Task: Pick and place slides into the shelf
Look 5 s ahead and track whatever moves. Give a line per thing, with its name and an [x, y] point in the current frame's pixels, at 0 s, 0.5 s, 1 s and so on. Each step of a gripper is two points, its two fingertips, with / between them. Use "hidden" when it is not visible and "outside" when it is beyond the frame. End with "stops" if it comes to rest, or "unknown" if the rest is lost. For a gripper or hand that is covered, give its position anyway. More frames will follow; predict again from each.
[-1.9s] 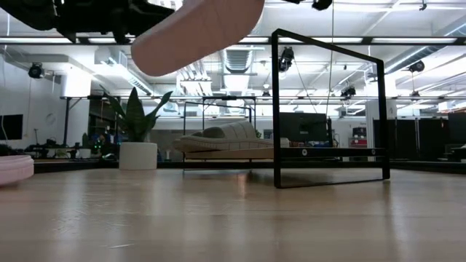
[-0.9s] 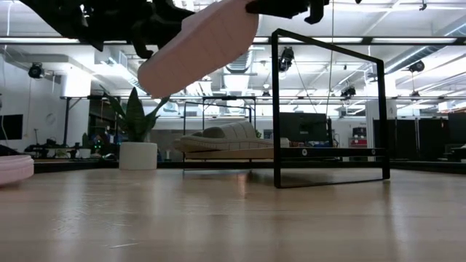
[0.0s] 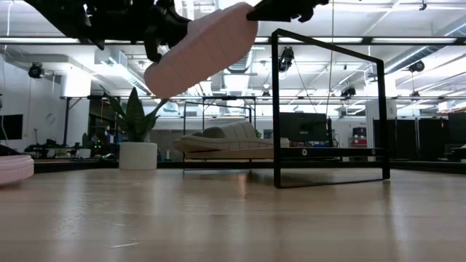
pink slide sandal: [202, 50] [208, 60] [228, 71] [251, 76] [267, 98] [265, 103] [265, 114] [266, 122] [267, 129] [268, 133] [269, 133]
robot's left gripper: [203, 28]/[203, 28] [211, 39]/[211, 39] [234, 49]/[234, 49] [259, 55]/[259, 55] [274, 72]/[274, 72] [272, 77]/[272, 77] [268, 80]/[271, 90] [266, 82]/[270, 101] [265, 90]/[264, 111] [272, 90]/[265, 113] [281, 88]/[272, 108]
robot's right gripper: [247, 18]/[245, 16] [268, 33]/[270, 27] [287, 23]/[291, 19] [295, 20]/[300, 18] stops

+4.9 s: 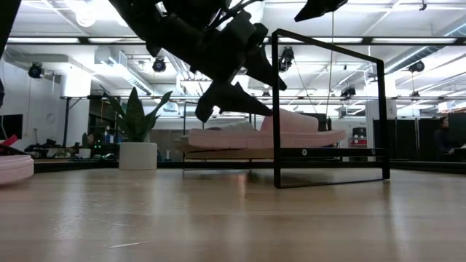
pink slide sandal: [269, 133] [269, 133] [272, 131] [281, 135] [273, 134] [274, 131] [276, 127] [278, 124] [277, 128] [277, 130] [278, 132]
robot's left gripper: [282, 87]/[271, 109] [278, 95]/[273, 106] [277, 103]/[274, 108] [282, 120]/[282, 120] [277, 114]/[277, 114] [274, 110]/[274, 110] [277, 101]/[277, 101] [278, 100]/[278, 100] [278, 99]/[277, 105] [277, 103]/[274, 115] [275, 105]/[272, 118]

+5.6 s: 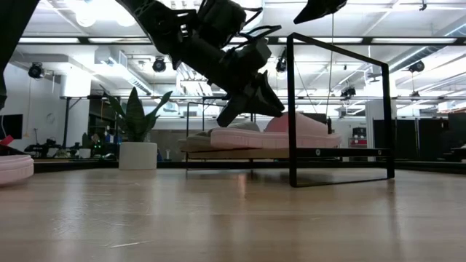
robot's left gripper: [279, 108]/[278, 111] [276, 110]/[276, 110] [257, 95]/[257, 95] [208, 59]/[208, 59] [156, 65]/[150, 50] [39, 87]/[26, 62] outside outside outside outside outside

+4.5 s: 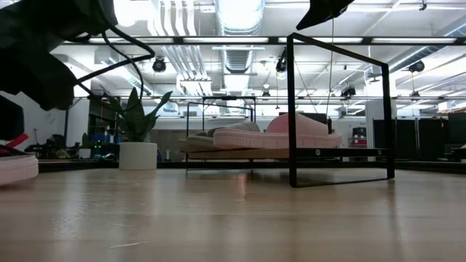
pink slide sandal: [7, 169] [7, 167] [12, 157] [85, 92] [159, 26] [185, 3] [192, 0] [197, 0] [202, 0] [203, 0] [211, 4]
robot's left gripper: outside outside outside [105, 84]/[105, 84] [173, 13]/[173, 13] outside outside outside outside outside outside/[200, 3]
robot's right gripper: [297, 30]/[301, 28] [297, 30]/[301, 28] [297, 30]/[301, 28] [297, 29]/[301, 28] [287, 17]/[288, 19] outside outside outside outside outside [258, 2]/[259, 3]

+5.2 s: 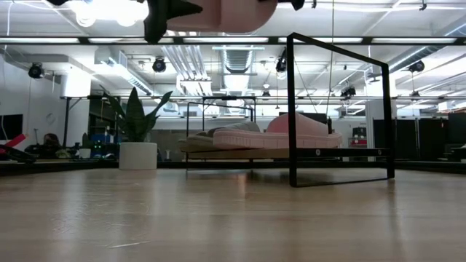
pink slide sandal: [214, 6] [215, 8] [218, 13] [219, 16] [220, 18] [223, 23] [230, 33] [242, 43] [271, 51] [290, 58] [284, 63]
robot's left gripper: outside/[200, 8] outside/[212, 7] outside/[222, 13] outside/[226, 12] outside/[231, 8] [232, 3]/[232, 3] [223, 12]/[223, 12] [246, 13]/[246, 13] [274, 29]/[274, 29] [292, 39]/[292, 39] [295, 48]/[295, 48]
robot's right gripper: [259, 0]/[259, 1] [261, 2]/[261, 3] [263, 6]/[263, 8] [263, 9]/[263, 10] [261, 11]/[261, 12] [262, 9]/[262, 14] outside/[277, 5] outside outside outside/[299, 1] outside/[300, 2]

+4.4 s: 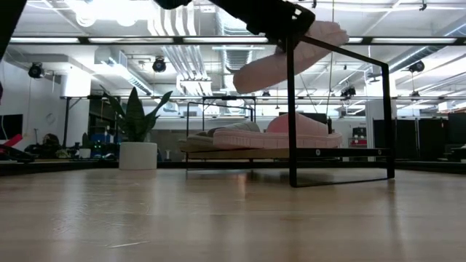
pink slide sandal: [291, 57] [285, 62] [280, 68] [274, 74] [276, 79] [281, 90] [289, 108] [293, 117] [305, 127] stops
robot's left gripper: [290, 36]/[290, 36] [295, 48]/[295, 48] [295, 49]/[295, 49] [282, 52]/[282, 52] [290, 60]/[290, 60] [299, 74]/[299, 74] [303, 90]/[303, 90] [304, 92]/[308, 98] [302, 93]/[307, 102] [286, 82]/[288, 90] [250, 41]/[250, 40]
robot's right gripper: outside outside/[300, 2] outside/[300, 1] outside/[300, 1] outside/[300, 2] outside/[300, 2] outside/[299, 2] outside/[299, 2] outside/[299, 2] outside/[299, 2] outside

